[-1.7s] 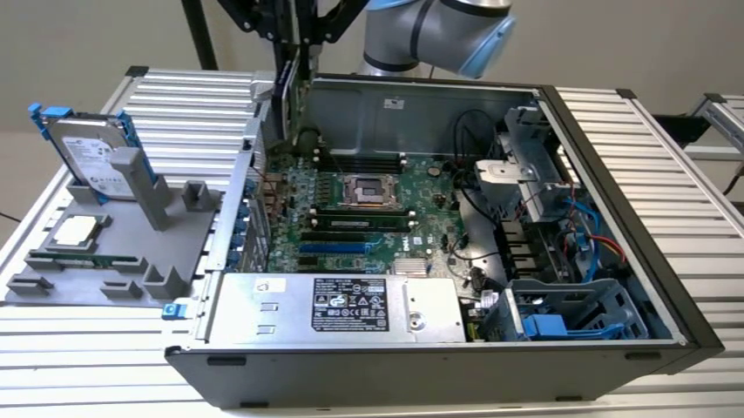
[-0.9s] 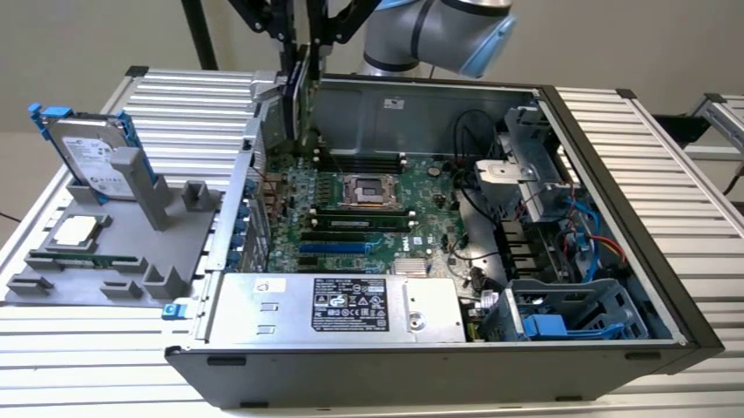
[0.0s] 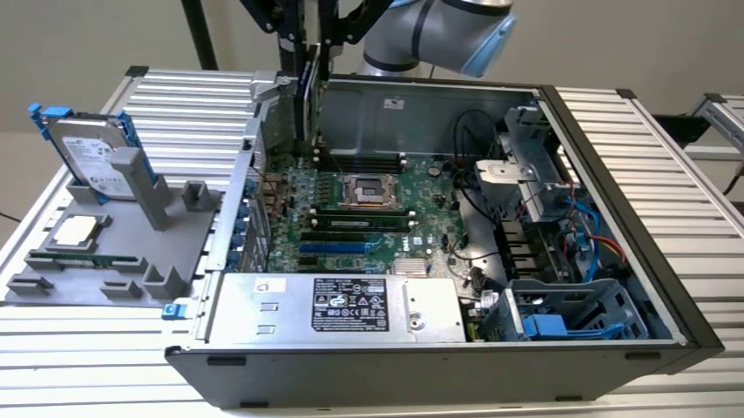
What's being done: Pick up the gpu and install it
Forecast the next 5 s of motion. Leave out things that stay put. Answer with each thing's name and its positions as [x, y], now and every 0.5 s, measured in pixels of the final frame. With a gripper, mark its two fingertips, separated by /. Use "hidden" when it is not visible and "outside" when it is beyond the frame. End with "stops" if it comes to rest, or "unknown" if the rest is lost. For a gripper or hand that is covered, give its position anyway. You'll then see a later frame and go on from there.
graphics card with black fan: [310, 80] [317, 79] [323, 79] [329, 79] [334, 79] [339, 78] [345, 78] stops
gripper: [317, 74]/[317, 74] [323, 75]/[323, 75] [329, 75]/[329, 75] [334, 75]/[334, 75] [339, 75]/[339, 75] [344, 75]/[344, 75] [349, 76]/[349, 76] stops

